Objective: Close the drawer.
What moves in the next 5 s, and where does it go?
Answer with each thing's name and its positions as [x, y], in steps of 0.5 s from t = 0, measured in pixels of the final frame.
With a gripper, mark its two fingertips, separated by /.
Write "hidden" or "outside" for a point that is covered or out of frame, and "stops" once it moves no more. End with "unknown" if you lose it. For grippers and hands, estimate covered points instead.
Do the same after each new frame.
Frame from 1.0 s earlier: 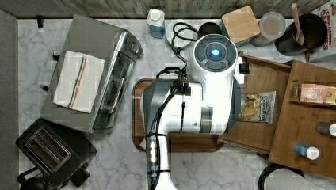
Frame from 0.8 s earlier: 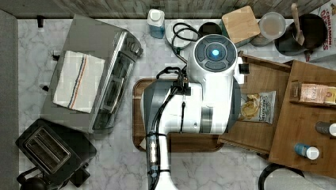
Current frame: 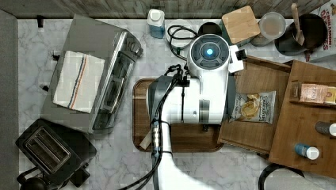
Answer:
wooden drawer with black handle: [254, 103] [254, 103] [254, 103] [254, 103] [254, 103] [260, 105] [278, 109] [301, 115] [306, 116] stops
bag of potato chips: [253, 107] [253, 107] [253, 107] [253, 107] [253, 107] [258, 108] [264, 110] hidden hidden hidden hidden
gripper: [206, 79]/[202, 77] [206, 86]/[202, 84] [204, 86]/[200, 85] [201, 86]/[197, 85] [208, 85]/[203, 84] [219, 87]/[214, 86] [233, 91]/[229, 91] [262, 99]/[258, 98] stops

